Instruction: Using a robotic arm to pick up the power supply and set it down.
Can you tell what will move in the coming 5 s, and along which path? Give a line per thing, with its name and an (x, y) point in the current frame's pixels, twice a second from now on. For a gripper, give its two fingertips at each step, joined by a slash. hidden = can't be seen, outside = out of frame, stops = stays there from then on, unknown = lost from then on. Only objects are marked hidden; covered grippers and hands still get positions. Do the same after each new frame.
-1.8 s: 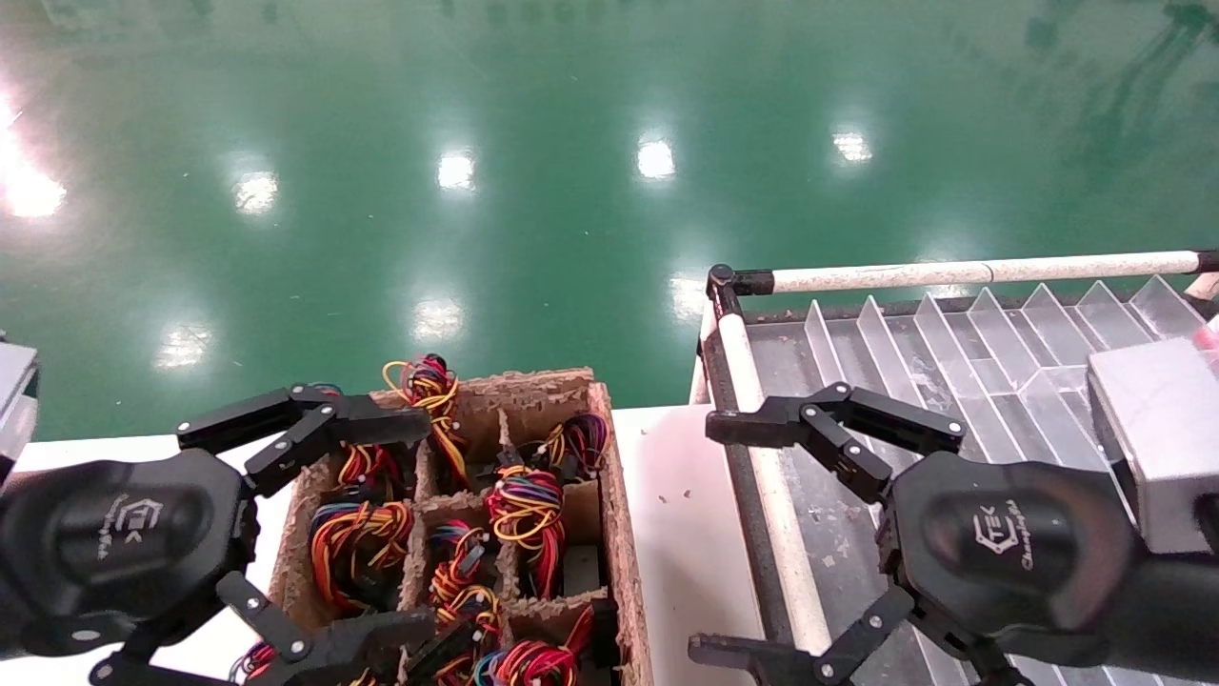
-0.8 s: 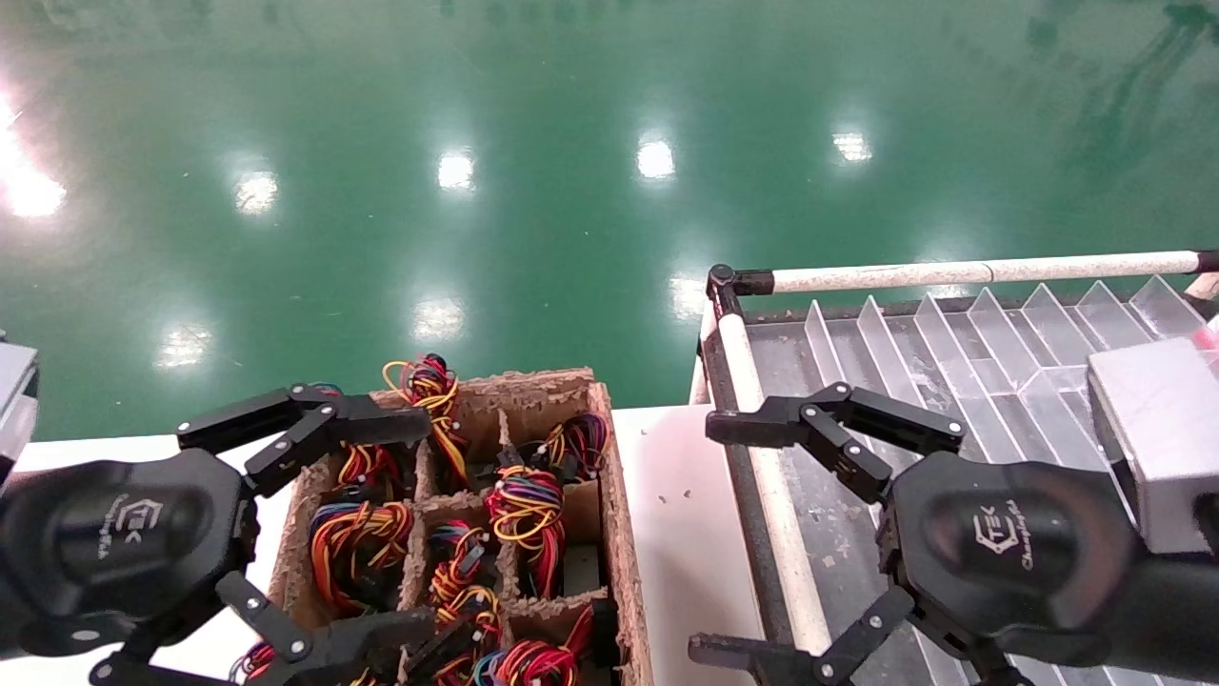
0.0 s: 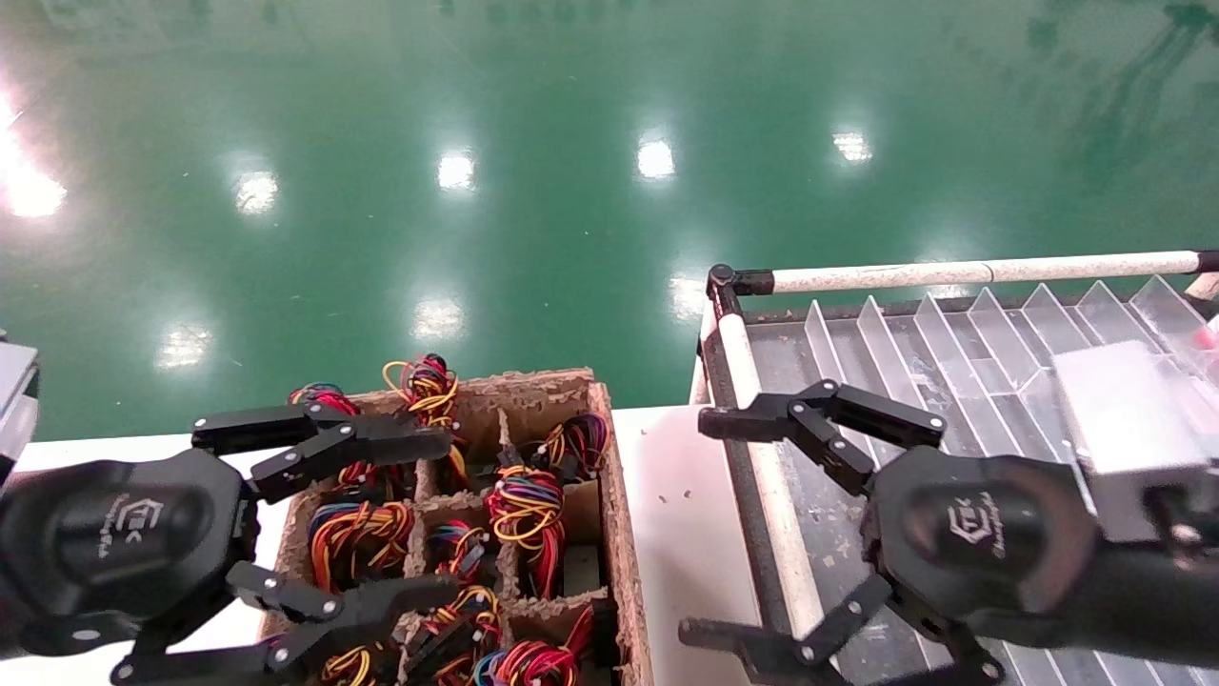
gray power supply with colored cables: (552, 549) (552, 549) (552, 549) (552, 549) (553, 537) (558, 479) (562, 421) (642, 358) (774, 290) (905, 223) (950, 271)
robot's left gripper: (445, 599)/(441, 440) (464, 550)/(460, 474) (467, 519)/(467, 500) stops
robot's right gripper: (724, 638)/(729, 474) (641, 586)/(654, 459) (572, 585)/(580, 480) (559, 565)/(564, 491) (558, 535)/(560, 505) (553, 475)/(554, 463) (561, 310)/(561, 297) (704, 105)/(705, 91) (892, 85)/(895, 74) (973, 110)/(976, 100) (1002, 138)/(1004, 128)

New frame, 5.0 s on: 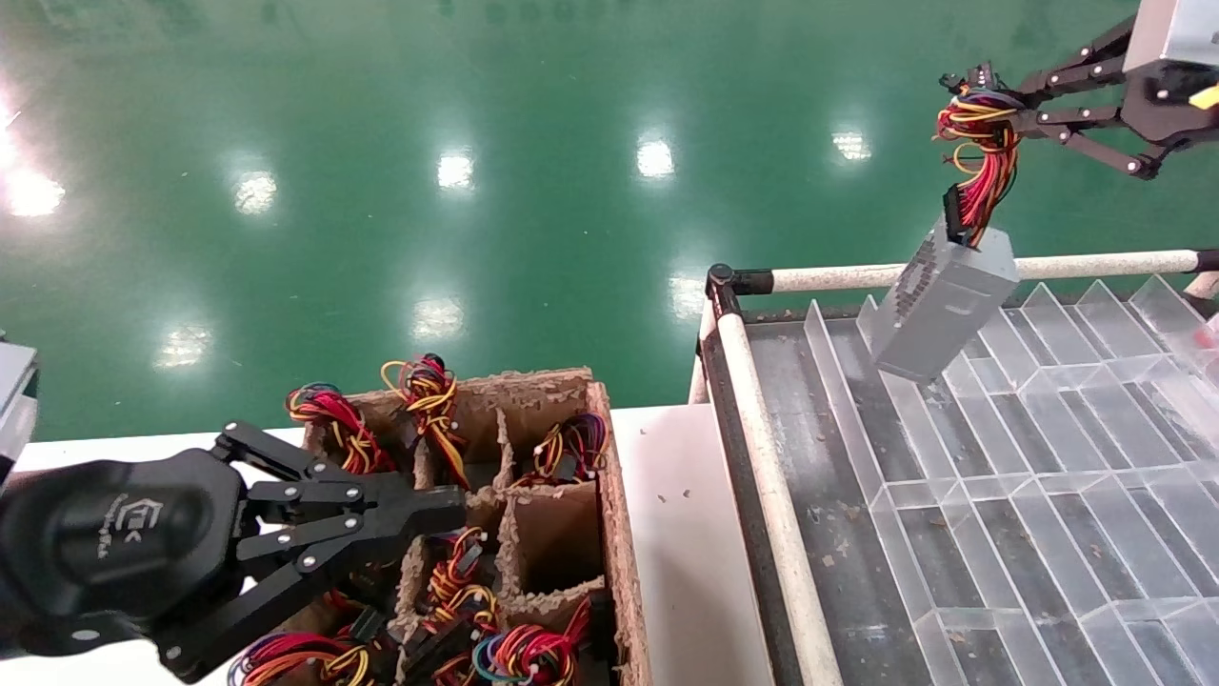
gray power supply with colored cables: (950, 271) (915, 282) (859, 288) (806, 281) (869, 266) (872, 272) (857, 284) (855, 290) (857, 290) (857, 289) (843, 287)
clear plastic divider strip: (878, 505) (878, 505) (870, 506) (840, 513) stops
robot's right gripper: (1002, 138)/(1004, 128) (892, 201)/(893, 192) (813, 207)/(813, 198) (844, 177)/(845, 168) (934, 155)/(935, 146) (929, 175)/(930, 166) (901, 204)/(901, 196) (890, 226)/(891, 218) (883, 238)/(883, 230) (880, 233)/(880, 218) (880, 231)/(880, 186)

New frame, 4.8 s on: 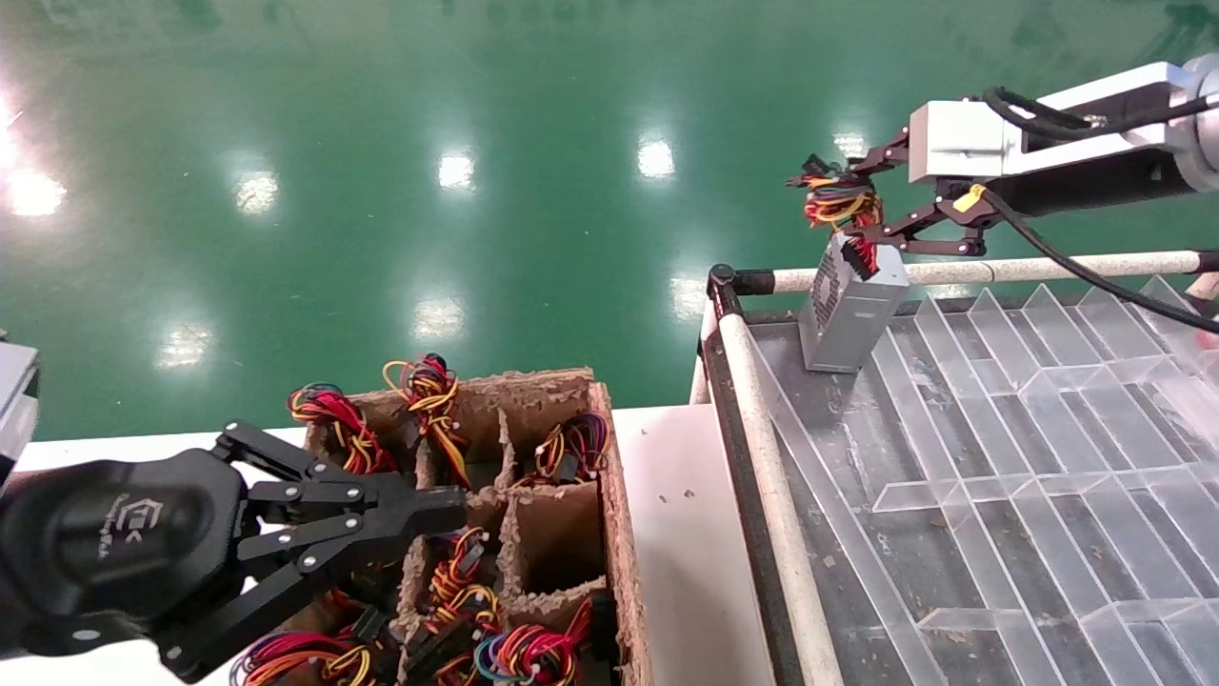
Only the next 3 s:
robot's left gripper: (468, 514)/(467, 505) (468, 514)/(467, 505) (468, 514)/(467, 505) (467, 516)/(467, 503) (466, 540)/(463, 482) (450, 590)/(446, 445) (433, 619)/(430, 428)
robot's right gripper: (878, 235)/(878, 204) (878, 212)/(879, 142) (824, 239)/(833, 146) (764, 306)/(782, 210) (734, 392)/(756, 287) (730, 542)/(744, 403) outside/(740, 500)

